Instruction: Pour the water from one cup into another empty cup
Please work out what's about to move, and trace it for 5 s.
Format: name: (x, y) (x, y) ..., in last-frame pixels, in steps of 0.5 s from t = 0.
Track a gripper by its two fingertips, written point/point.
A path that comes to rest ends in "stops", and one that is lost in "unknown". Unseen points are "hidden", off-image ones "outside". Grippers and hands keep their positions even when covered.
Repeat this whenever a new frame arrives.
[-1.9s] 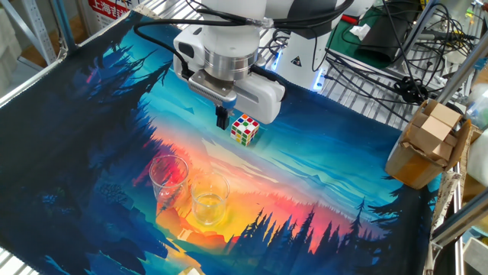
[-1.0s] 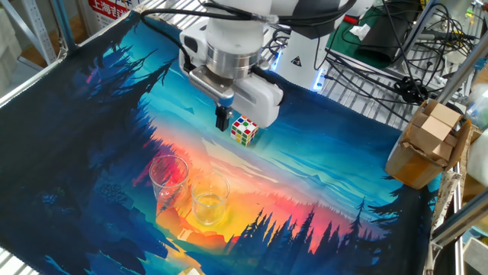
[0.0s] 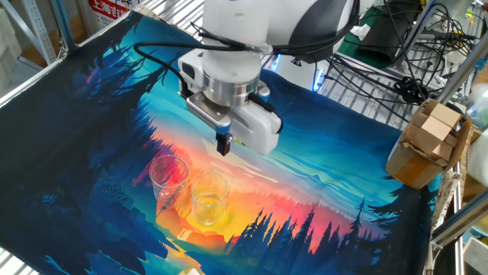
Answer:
gripper: (223, 152)/(223, 152) (226, 155)/(226, 155) (228, 154)/(228, 154) (229, 154)/(229, 154) (230, 154)/(230, 154) (230, 154)/(230, 154) (230, 154)/(230, 154) (231, 158)/(231, 158) (231, 173)/(231, 173) (230, 185)/(230, 185) (230, 194)/(230, 194)

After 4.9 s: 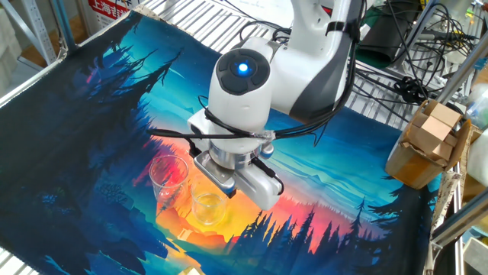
gripper: (230, 194)/(230, 194) (230, 196)/(230, 196) (228, 198)/(228, 198) (227, 198)/(227, 198) (226, 198)/(226, 198) (226, 198)/(226, 198) (226, 198)/(226, 198) (212, 187)/(240, 211) (211, 195)/(240, 217) stops

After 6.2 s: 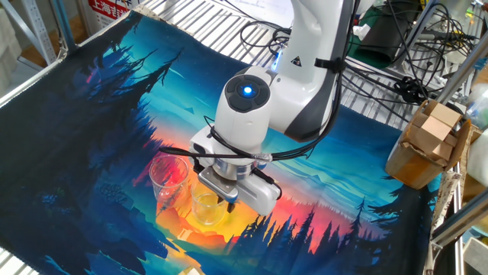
clear glass cup with water: (210, 198) (212, 198) (213, 198) (214, 194) (217, 186) (217, 182) (217, 177) (217, 175) (215, 176) (213, 176) (210, 176)
gripper: (212, 196)/(241, 217) (212, 196)/(241, 217) (212, 196)/(241, 217) (227, 203)/(227, 204) (230, 193)/(231, 194) (231, 191)/(231, 192) (232, 183)/(232, 183) (231, 183)/(232, 184) (231, 185)/(231, 185) (229, 186)/(230, 186) (226, 185)/(226, 185)

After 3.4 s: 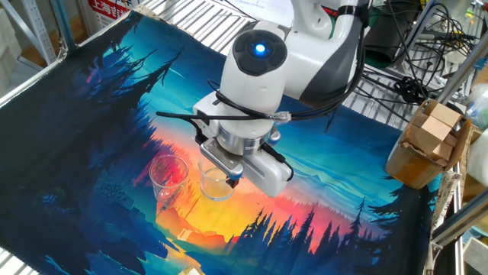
clear glass cup with water: (217, 175) (215, 175) (214, 176) (211, 176) (210, 175) (210, 175) (208, 173) (207, 173) (207, 174) (206, 177) (205, 178)
gripper: (232, 183)/(232, 183) (231, 184)/(232, 184) (230, 185)/(230, 186) (227, 185)/(228, 186) (226, 183)/(226, 183) (226, 182)/(226, 182) (222, 180)/(222, 180) (221, 178)/(221, 178) (221, 178)/(221, 179) (219, 180)/(219, 181) (217, 181)/(218, 182)

